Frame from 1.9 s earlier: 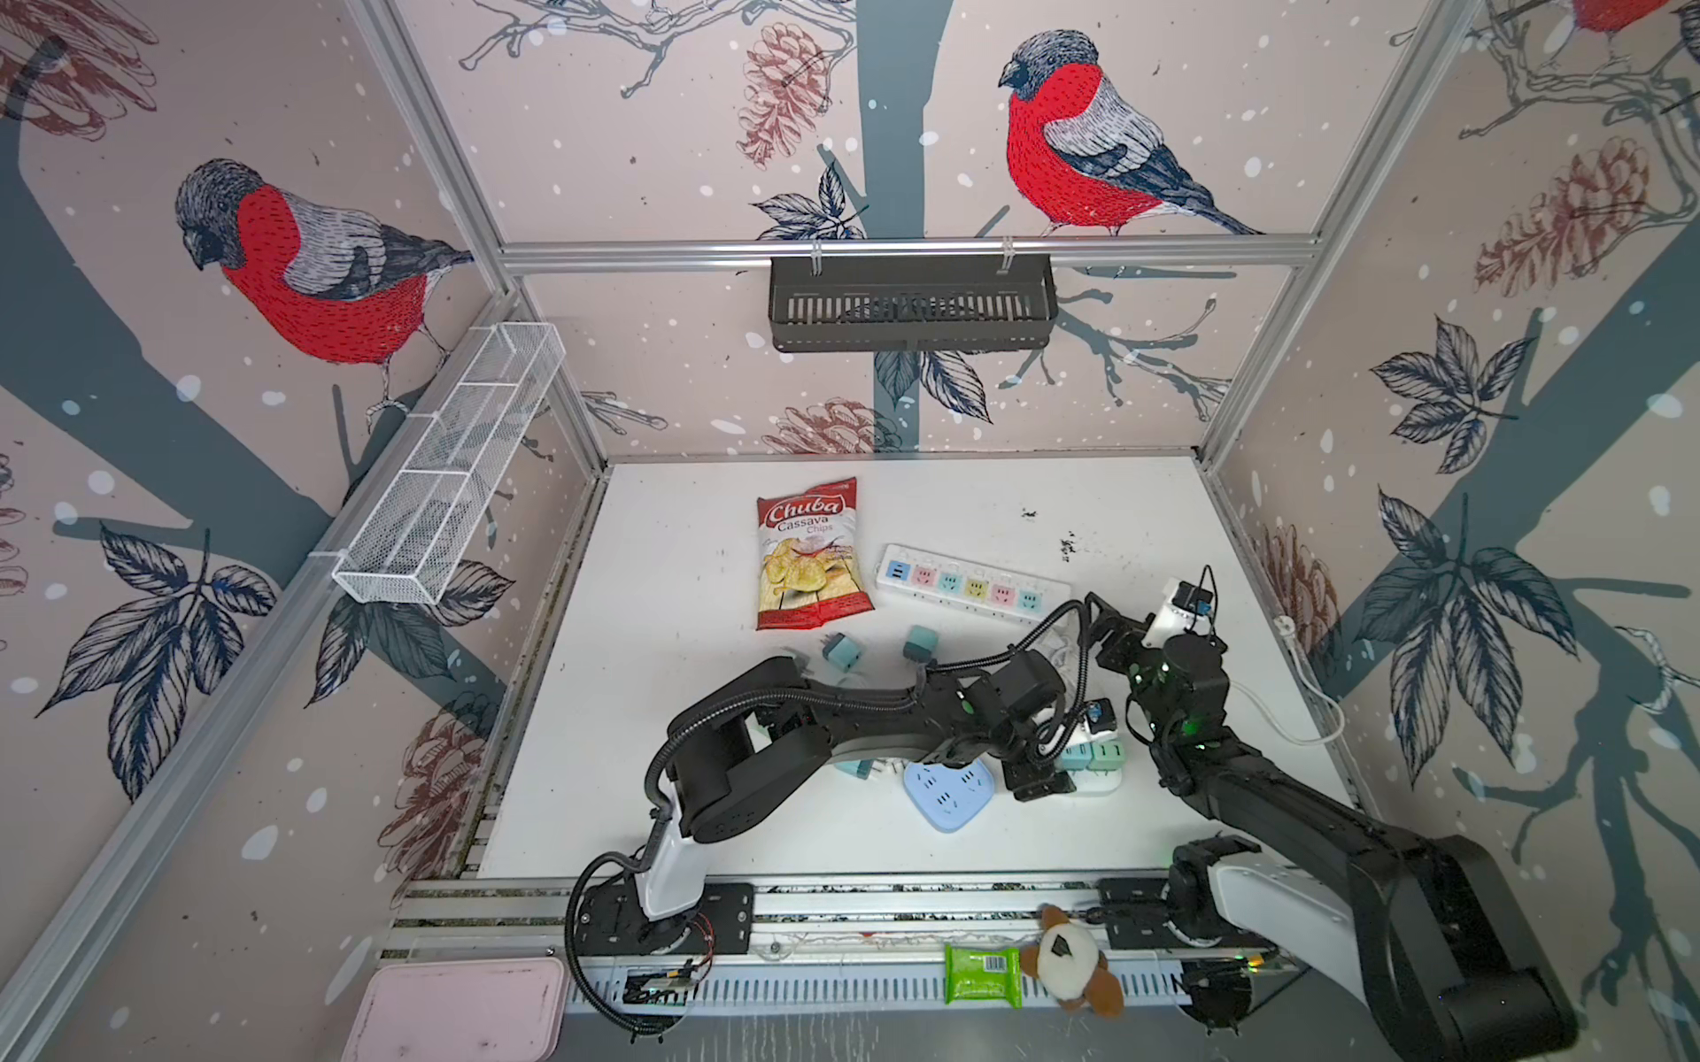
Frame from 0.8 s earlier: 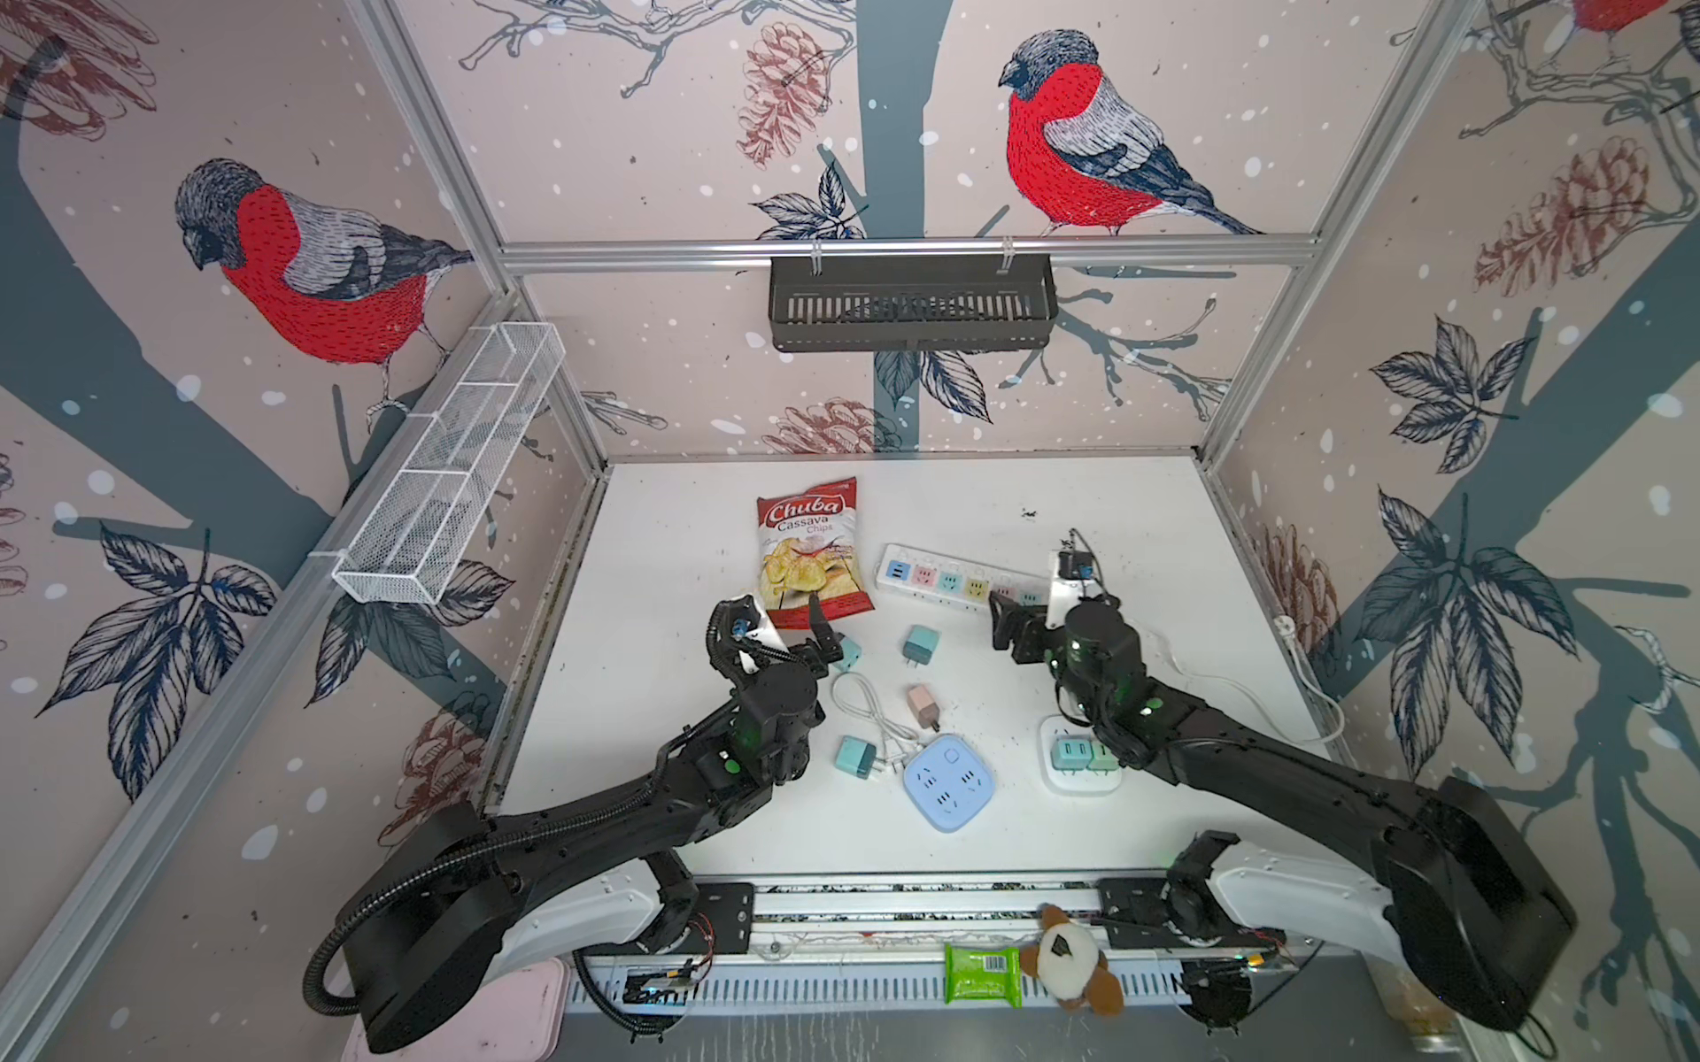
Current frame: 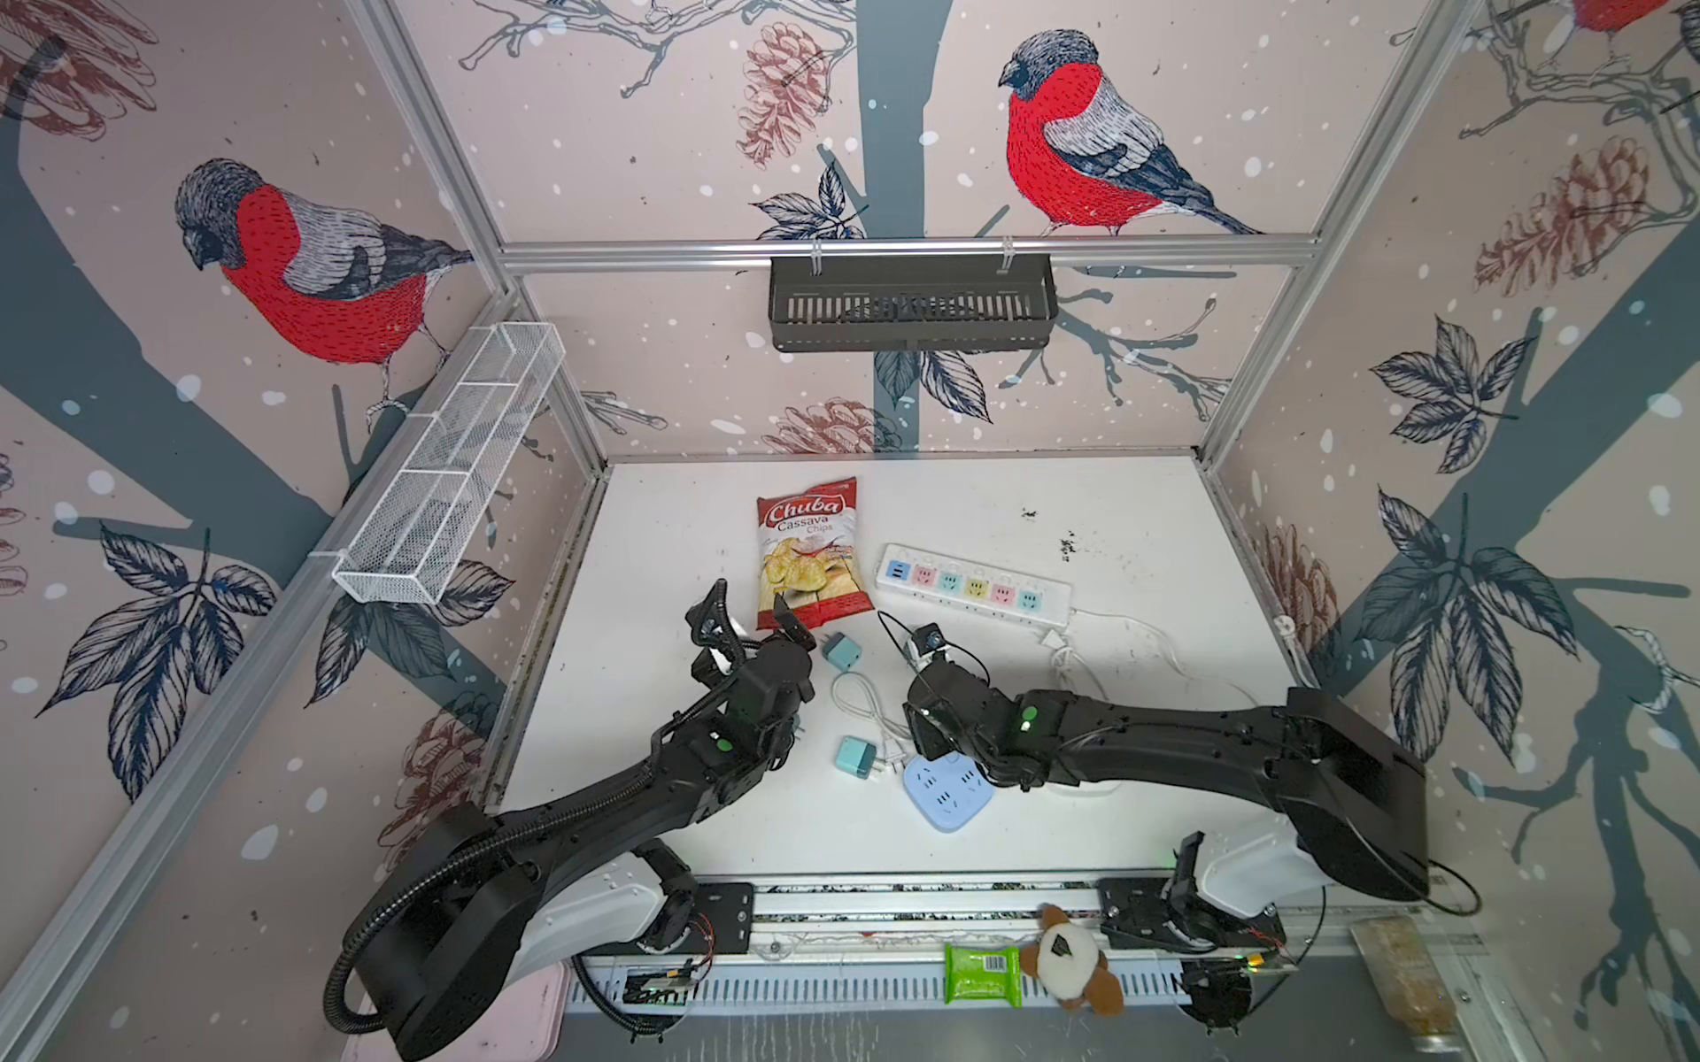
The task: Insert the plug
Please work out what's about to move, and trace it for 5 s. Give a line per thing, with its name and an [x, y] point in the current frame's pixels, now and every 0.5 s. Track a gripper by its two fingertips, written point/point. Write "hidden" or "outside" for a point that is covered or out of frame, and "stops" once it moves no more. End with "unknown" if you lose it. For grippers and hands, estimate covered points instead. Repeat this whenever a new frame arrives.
pink plug: hidden hidden hidden [956, 682] [961, 689] [969, 699] [977, 710] [982, 716] [978, 712] [962, 697] [911, 652]
left gripper: [720, 579]/[778, 592] [720, 581]/[797, 589] [717, 581]/[807, 592] [787, 612]/[851, 605] [847, 636]/[890, 635] [899, 656]/[927, 676] [951, 677]/[963, 716] [982, 693]/[984, 733] [987, 696]/[986, 728] [973, 684]/[974, 712] [908, 638]/[928, 658]
right gripper: [908, 714]/[940, 693] [914, 717]/[940, 696] [914, 714]/[938, 696] [938, 703]/[962, 684] [954, 706]/[978, 685] [964, 718]/[988, 694] [974, 730]/[998, 703] [977, 737]/[1003, 708] [981, 735]/[1010, 692] [997, 716]/[1034, 663] [1056, 644]/[1120, 635]

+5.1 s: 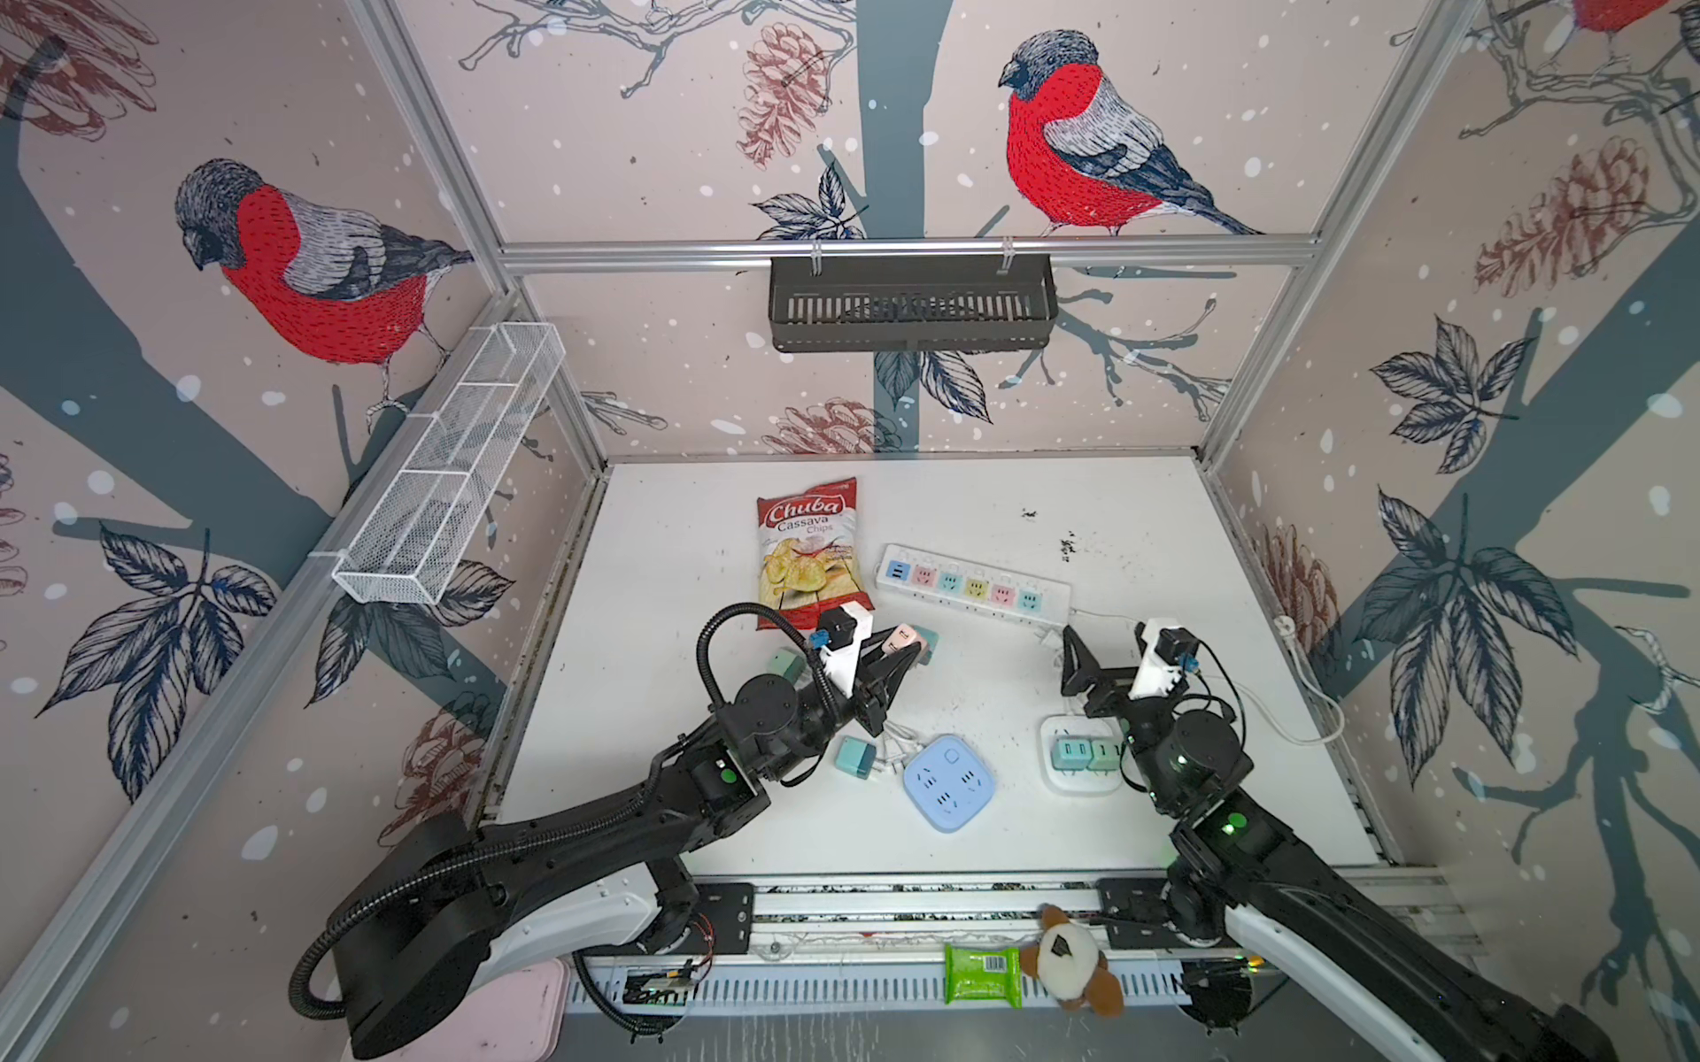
pink plug: [900, 643] [892, 643] [932, 702] [964, 749] [969, 759] [967, 759] [968, 762] [975, 775] stops
left gripper: [895, 629]/[919, 648] [890, 632]/[911, 643] [927, 690]/[949, 705] [956, 736]/[980, 755] [961, 746]/[985, 764] [959, 746]/[983, 762] [960, 749]/[984, 765] stops

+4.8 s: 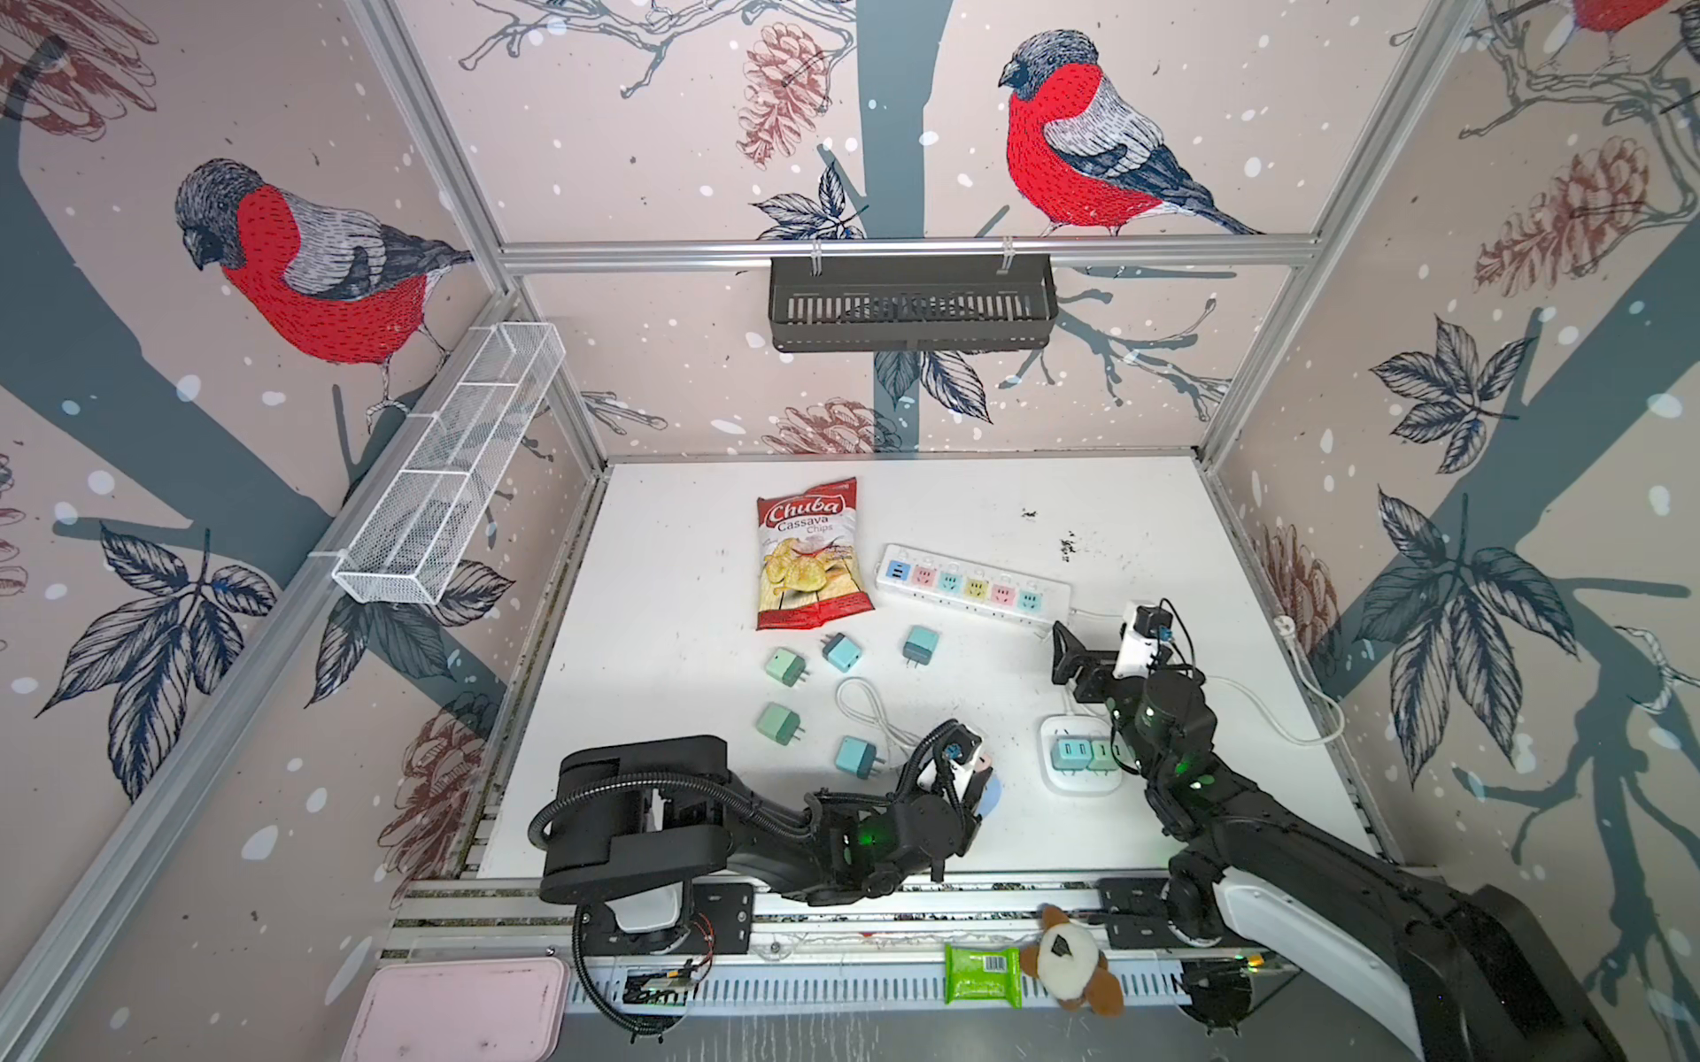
left gripper: [967, 765]/[988, 778] [954, 757]/[977, 775] [967, 749]/[991, 767] [975, 751]/[1001, 773] [960, 653]/[1000, 691] [871, 615]/[923, 644] [735, 618]/[797, 620] [673, 617]/[743, 611] [655, 623]/[728, 611] stops
right gripper: [1057, 624]/[1124, 624] [1057, 624]/[1124, 624] [1057, 624]/[1124, 624] [1057, 624]/[1124, 624] [1067, 618]/[1133, 622] [1035, 620]/[1099, 619] [975, 627]/[1037, 615] [896, 698]/[943, 668] [860, 776]/[890, 731] [842, 776]/[873, 746] [827, 773]/[861, 748]

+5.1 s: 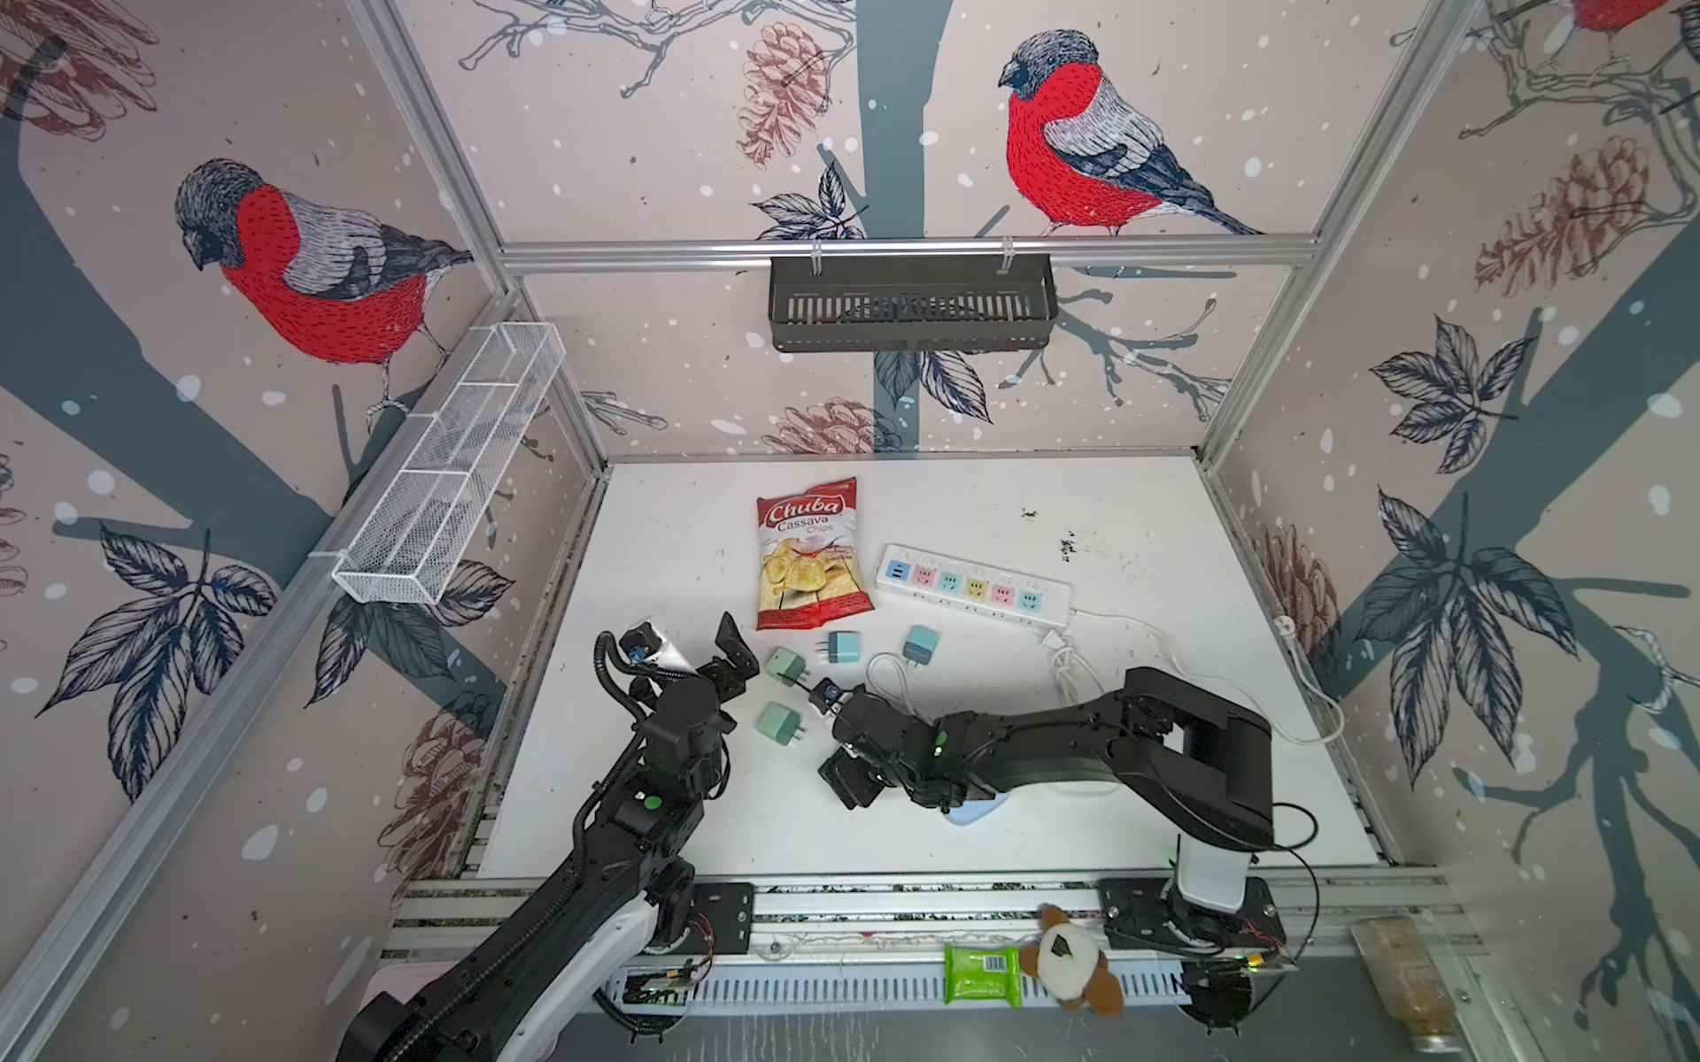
teal plug: hidden [837, 767] [837, 766] [863, 748] [948, 683] [999, 685] [985, 690] [977, 693] [970, 693] [927, 680] [875, 653]
left gripper: [651, 624]/[728, 613] [648, 624]/[726, 611] [648, 624]/[727, 611] [666, 619]/[740, 609] [744, 623]/[802, 622] [879, 629]/[919, 666] [935, 656]/[967, 698] [954, 666]/[975, 704] [967, 677]/[977, 704] [924, 665]/[941, 687] [867, 640]/[891, 659]
right gripper: [823, 773]/[858, 749] [823, 781]/[851, 755] [827, 780]/[850, 755] [856, 761]/[877, 738] [934, 696]/[962, 672] [983, 698]/[1015, 674] [970, 706]/[1001, 677] [964, 709]/[991, 680] [956, 712]/[985, 682] [950, 709]/[1000, 659] [978, 672]/[1044, 638]

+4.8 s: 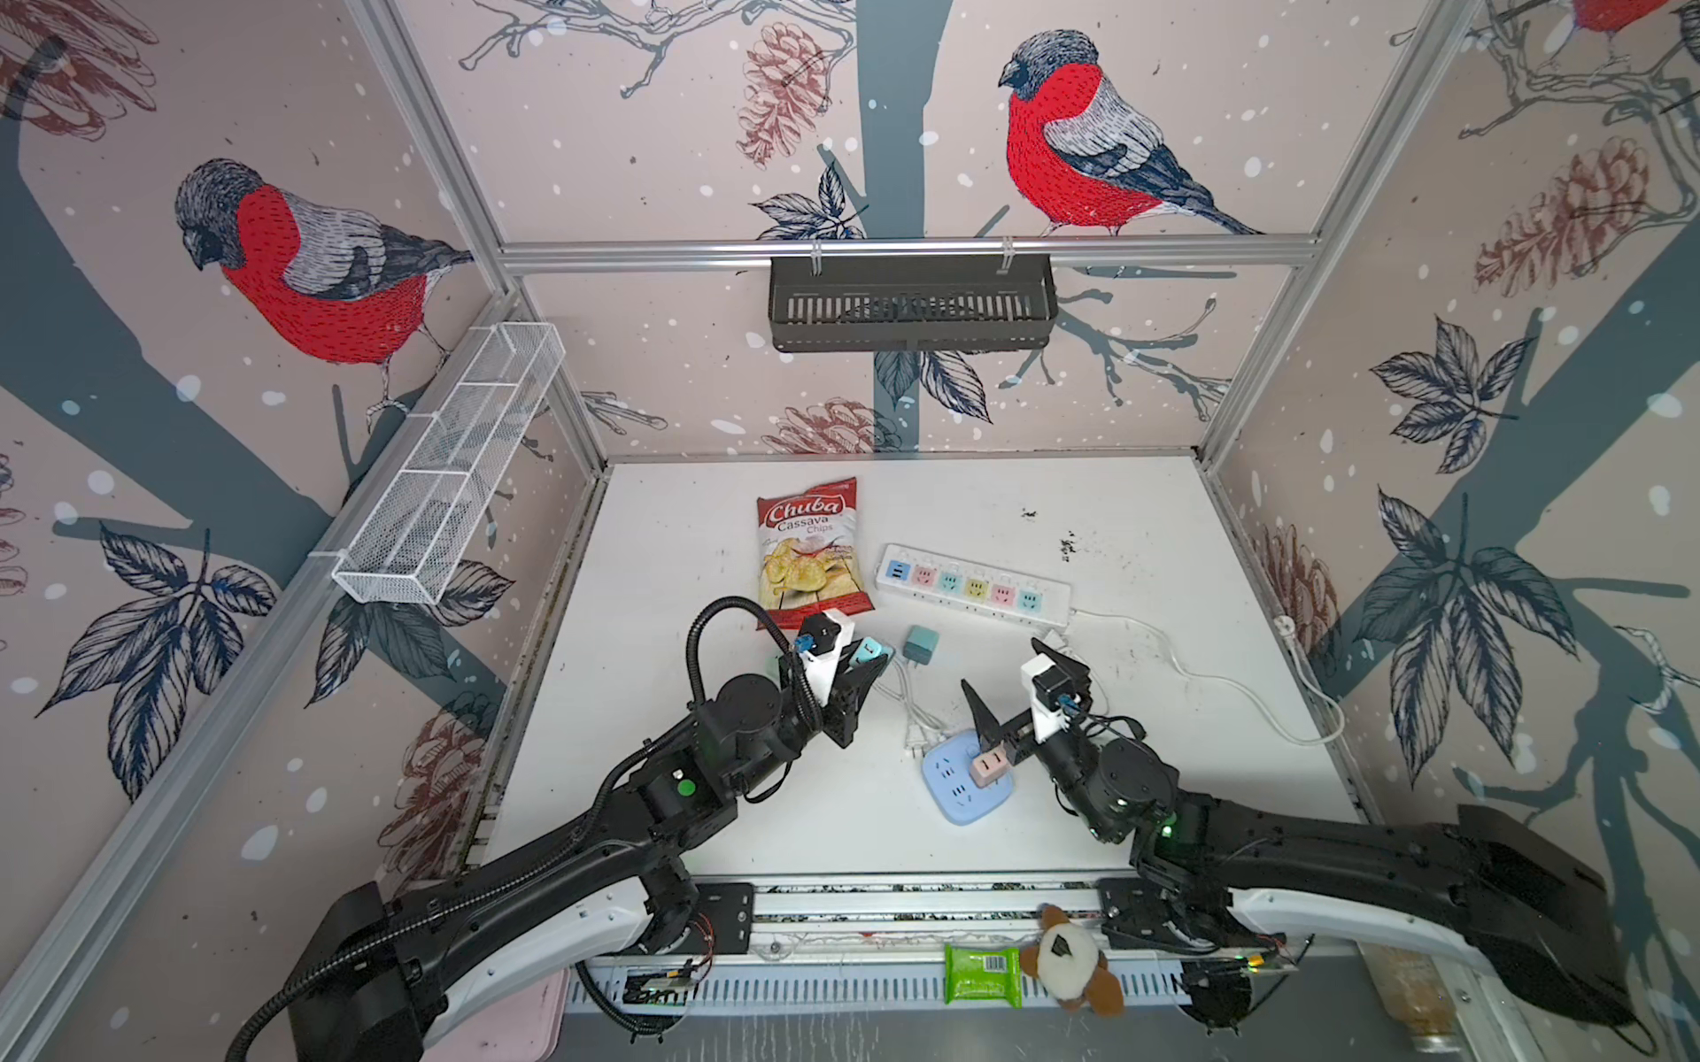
teal plug: [869, 653] [887, 653] [903, 673] [915, 724] [928, 750] [950, 772] [959, 779] stops
left gripper: [861, 640]/[885, 658] [881, 640]/[903, 660] [897, 660]/[919, 683] [910, 711]/[931, 736] [923, 736]/[946, 761] [943, 758]/[965, 784] [951, 765]/[970, 792] stops
right gripper: [964, 682]/[1033, 640] [1004, 652]/[1067, 635] [1031, 633]/[1090, 631] [1039, 628]/[1099, 628] [1047, 628]/[1109, 628] stops

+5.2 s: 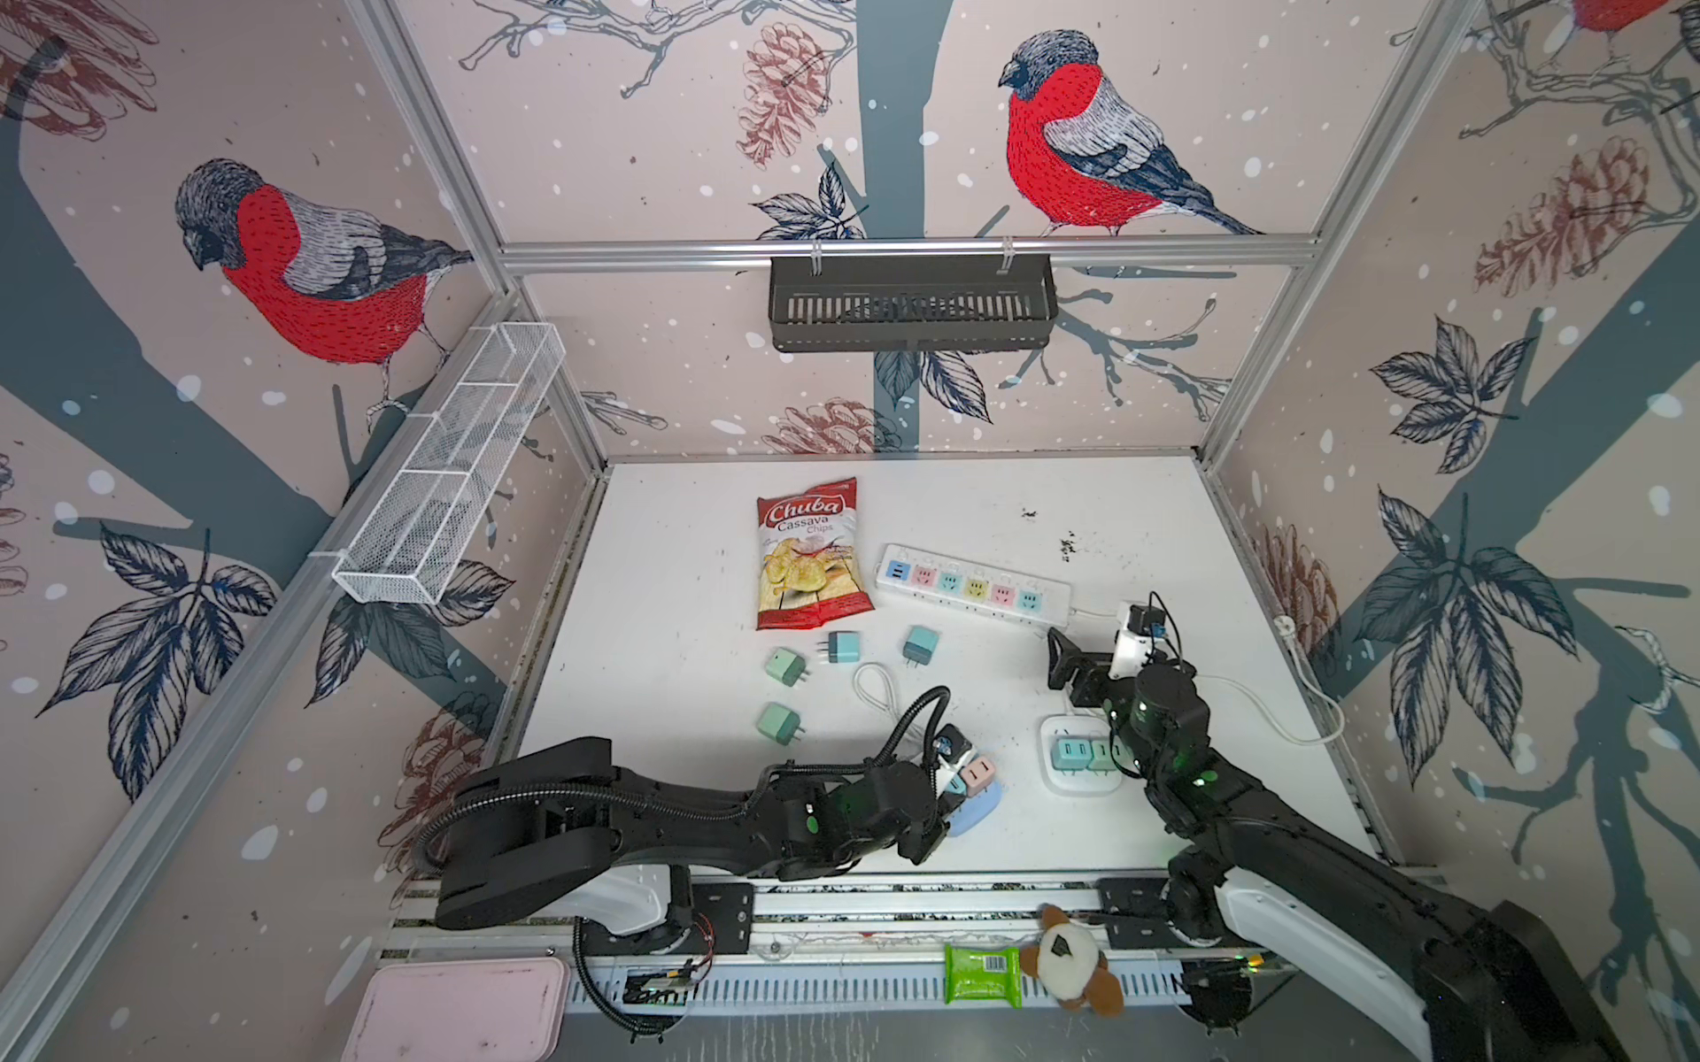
left gripper: [943, 778]/[964, 799] [931, 784]/[953, 807] [926, 755]/[954, 787] [910, 630]/[955, 668] [895, 526]/[937, 517] [902, 537]/[935, 536] [900, 552]/[935, 557] [901, 572]/[936, 581] [901, 604]/[936, 614] [838, 619]/[881, 621] [727, 626]/[786, 614]
right gripper: [1052, 629]/[1116, 629] [1052, 629]/[1116, 629] [1053, 628]/[1116, 628] [1056, 606]/[1117, 607] [1052, 562]/[1102, 569] [1021, 589]/[1060, 603] [1015, 593]/[1055, 609] [1015, 598]/[1055, 615] [1016, 603]/[1055, 621] [1007, 605]/[1055, 615] [993, 601]/[1055, 600]

